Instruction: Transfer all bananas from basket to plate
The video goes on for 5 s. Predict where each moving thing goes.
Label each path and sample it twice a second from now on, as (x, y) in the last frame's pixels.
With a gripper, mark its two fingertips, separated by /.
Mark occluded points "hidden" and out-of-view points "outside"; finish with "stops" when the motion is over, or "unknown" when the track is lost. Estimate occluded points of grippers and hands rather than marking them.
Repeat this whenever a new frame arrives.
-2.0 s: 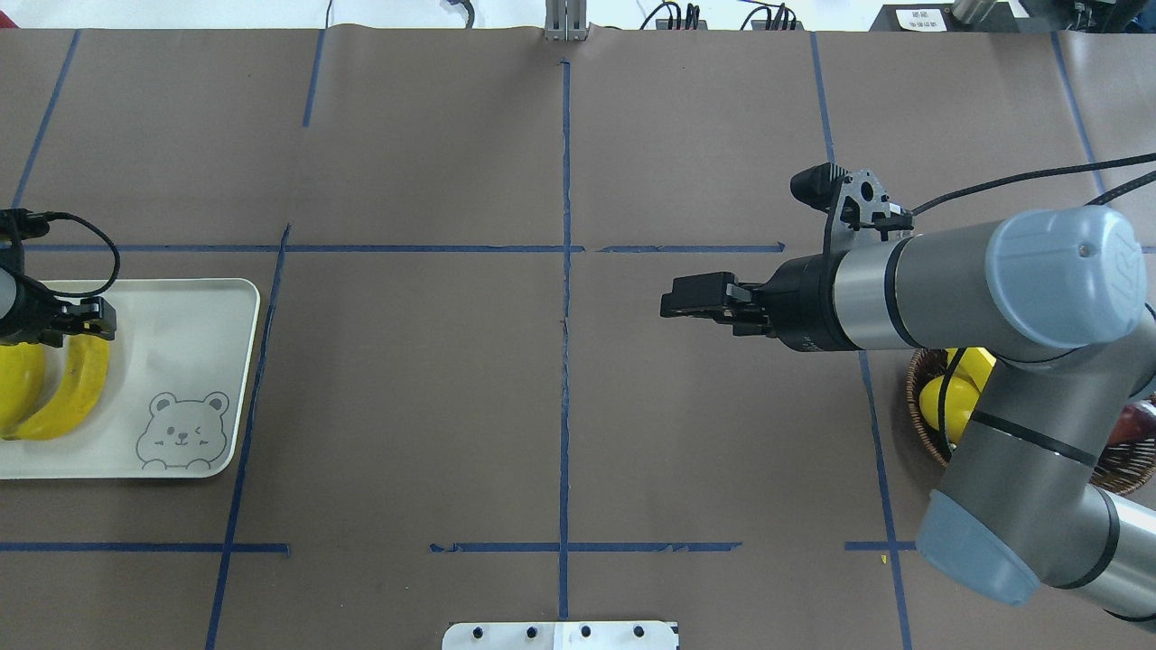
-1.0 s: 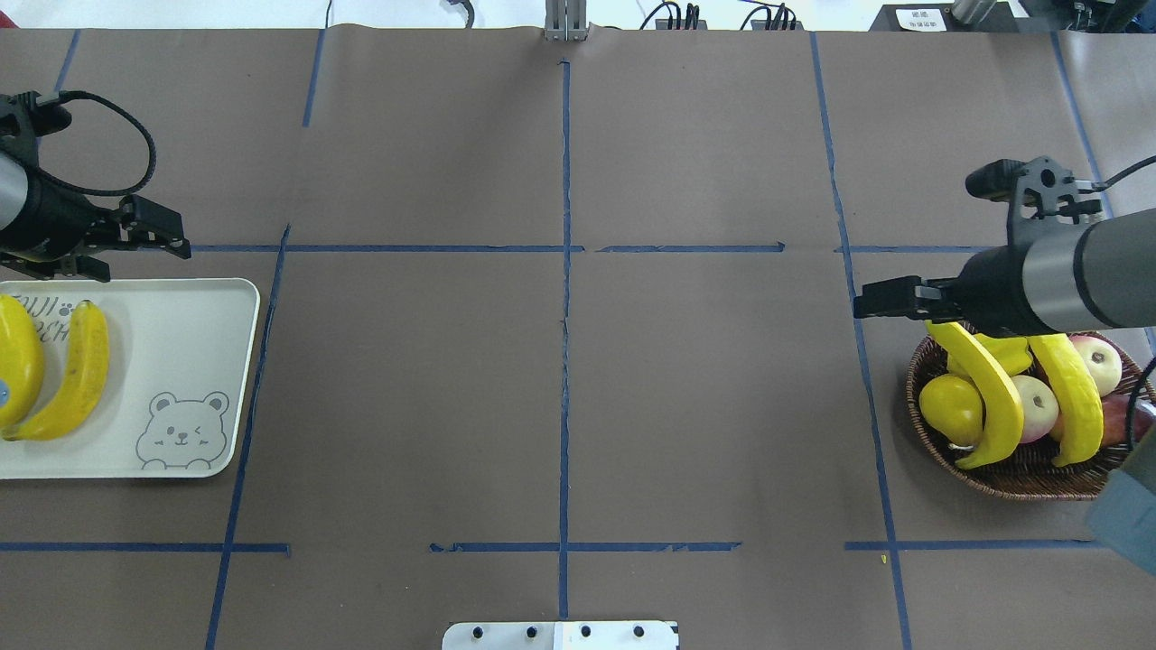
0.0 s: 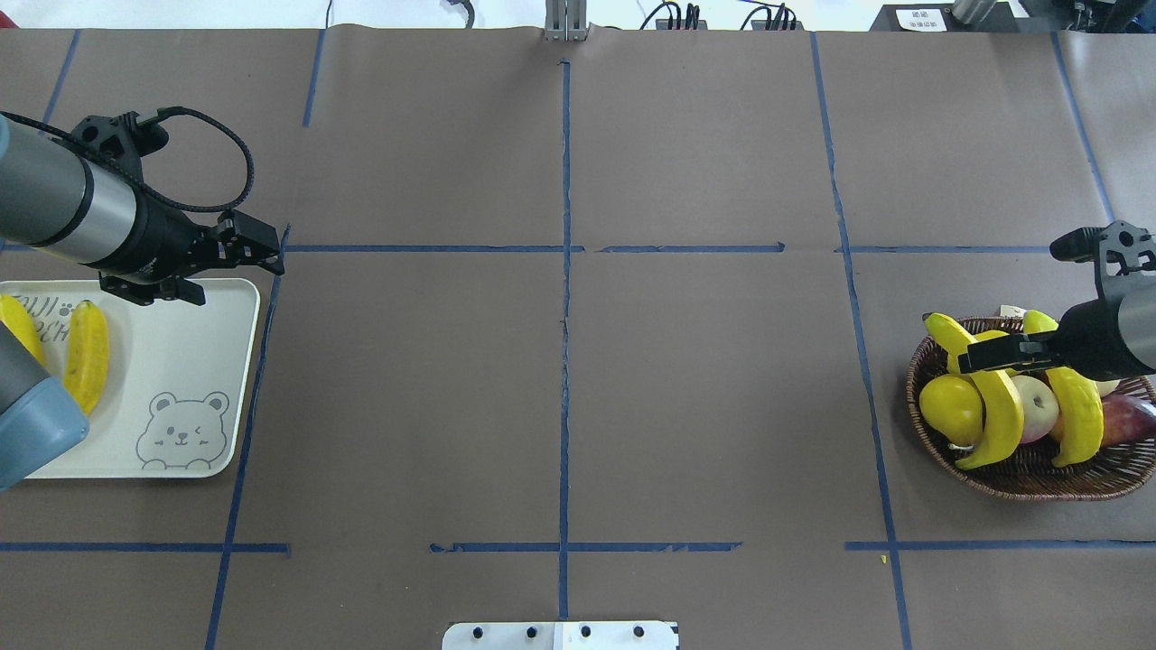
long yellow banana: (988, 388) (988, 388) (988, 388) (988, 388) (989, 385) (996, 374) (967, 328) (854, 294) (749, 318) (644, 343) (587, 361)
robot's left gripper: (204, 295)/(277, 268) (212, 302)/(285, 275) (220, 309)/(292, 283) (220, 310)/(292, 284) (220, 310)/(292, 284) (221, 311)/(294, 285) (239, 312)/(312, 287) (331, 319)/(400, 288) (438, 307)/(496, 260) (501, 306)/(558, 256) (538, 327)/(597, 279)
robot's right gripper: (960, 364)/(1026, 361) (976, 384)/(1043, 383) (972, 399)/(1037, 397) (969, 404)/(1020, 402) (978, 403)/(1006, 402) (992, 394)/(1020, 393) (988, 343)/(1013, 344) (829, 305)/(854, 310) (668, 337)/(697, 342) (590, 365)/(621, 368) (577, 371)/(609, 375)

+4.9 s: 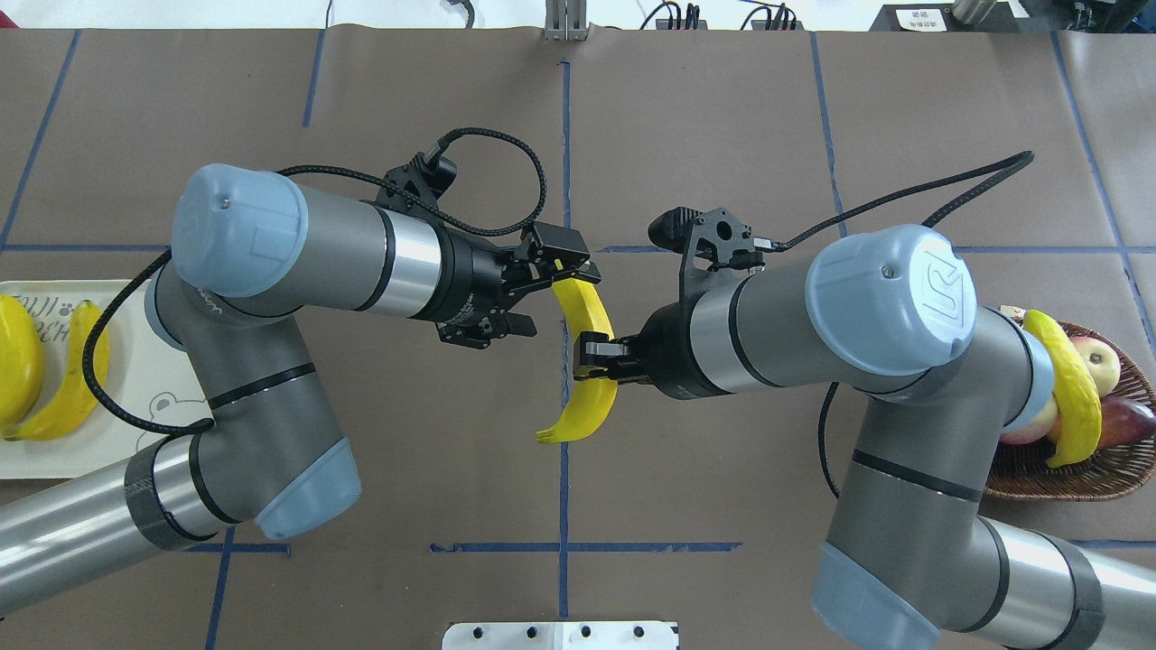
long yellow banana: (587, 359) (585, 366) (583, 372) (580, 375) (528, 359) (353, 351) (201, 363) (171, 363) (140, 363) (119, 363) (119, 363)
robot's left gripper: (534, 323)/(592, 275) (544, 333)/(603, 286) (555, 330)/(601, 294) (572, 321)/(592, 305) (538, 315)/(557, 300) (338, 281)/(357, 270) (192, 332)/(213, 324) (147, 329)/(169, 324) (109, 329)/(141, 323) (89, 329)/(155, 318) (149, 307)/(211, 285)
robot's right gripper: (578, 371)/(610, 374) (573, 374)/(605, 378) (572, 375)/(604, 378) (562, 373)/(620, 379) (561, 360)/(640, 369) (619, 315)/(695, 329) (692, 289)/(764, 307) (719, 283)/(790, 303) (723, 283)/(795, 303) (762, 298)/(833, 314) (879, 335)/(949, 340)

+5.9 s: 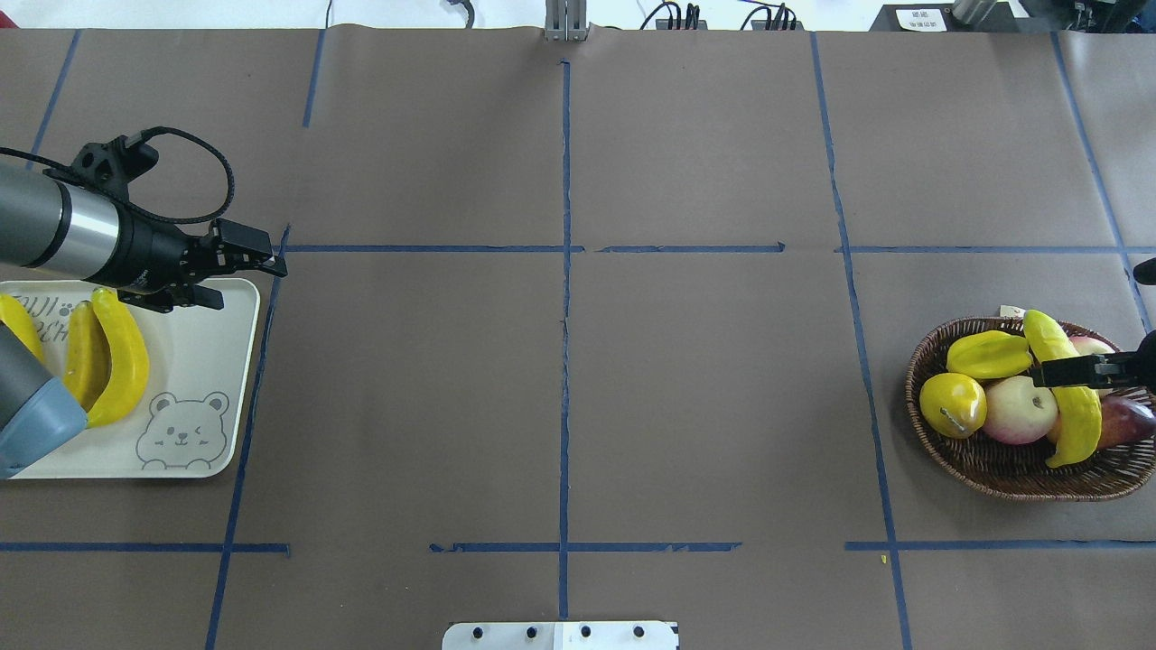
bright yellow banana: (1071, 386) (1071, 386) (1076, 378) (1092, 351) (1108, 325) (1033, 290) (869, 257) (676, 294) (620, 336) (565, 377) (539, 396)
robot's left gripper: (223, 300)/(282, 270) (226, 299)/(284, 270) (227, 299)/(285, 269) (228, 299)/(286, 269) (237, 300)/(295, 270) (285, 295)/(341, 261) (364, 278)/(418, 231) (438, 287)/(489, 232) (490, 307)/(544, 253) (521, 348)/(577, 297) (529, 361)/(586, 311)
robot's right gripper: (1034, 377)/(1104, 375) (1046, 391)/(1117, 390) (1054, 398)/(1108, 398) (1059, 401)/(1087, 401) (1117, 364)/(1141, 366) (1057, 290)/(1077, 292) (856, 258)/(878, 266) (668, 306)/(693, 314) (551, 394)/(579, 397) (524, 411)/(553, 413) (524, 405)/(553, 408)

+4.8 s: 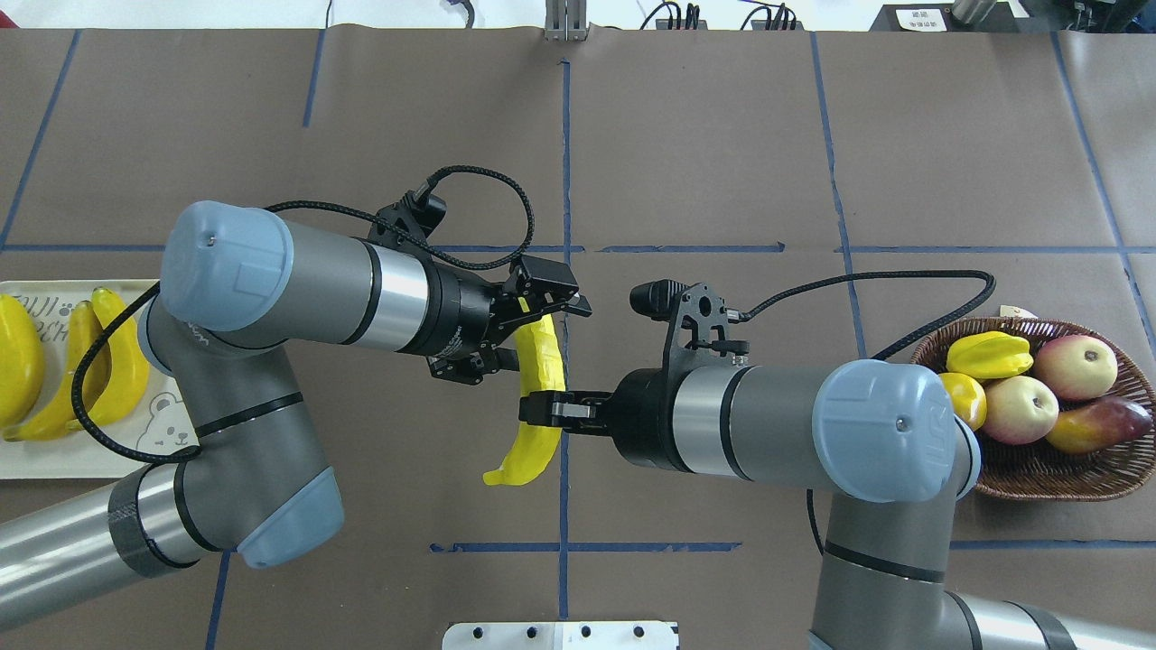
bright yellow banana: (536, 399) (540, 394) (540, 394) (548, 392) (483, 349) (343, 333) (198, 362) (175, 372) stops
robot's left gripper: (527, 359)/(584, 309) (529, 361)/(585, 311) (539, 356)/(579, 321) (548, 342)/(569, 324) (519, 302)/(539, 283) (350, 279)/(371, 266) (200, 321)/(223, 312) (157, 337)/(189, 325) (93, 305)/(161, 284) outside/(20, 233) outside
robot's right gripper: (523, 409)/(552, 412) (525, 402)/(554, 405) (526, 399)/(555, 402) (521, 395)/(562, 400) (526, 389)/(597, 397) (606, 362)/(672, 374) (710, 293)/(773, 310) (782, 250)/(849, 262) (907, 218)/(978, 210) (1096, 206)/outside outside

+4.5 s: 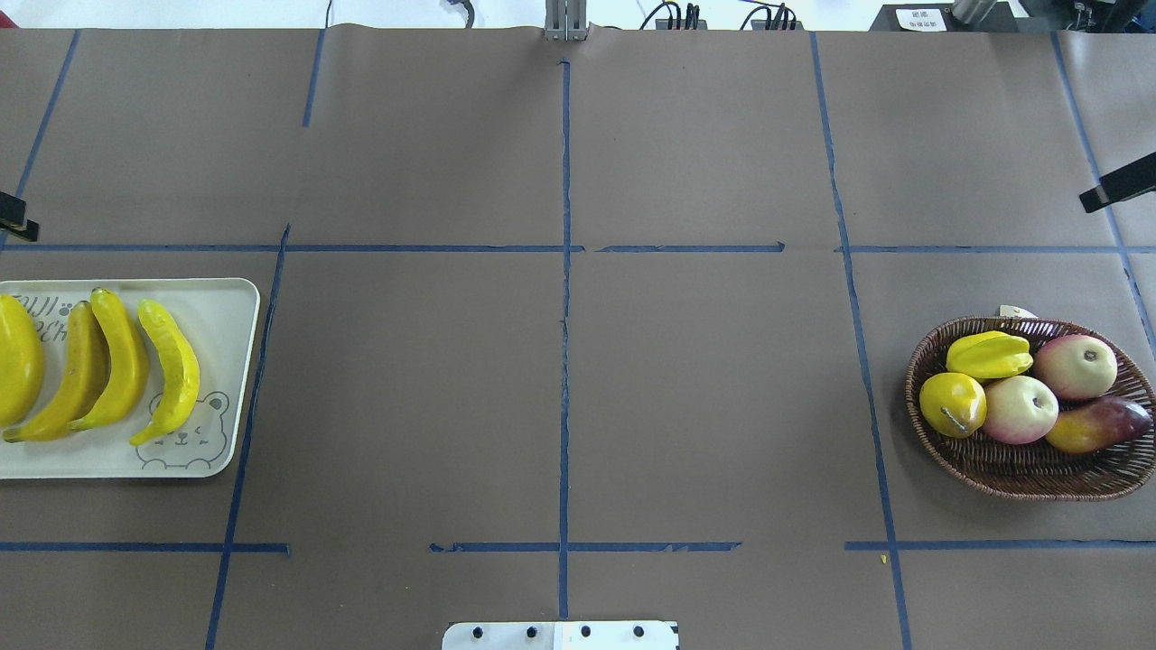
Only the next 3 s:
robot's left gripper: outside/(28, 235) outside outside outside stops
robot's right gripper: (1088, 205)/(1151, 187) outside outside outside outside outside outside

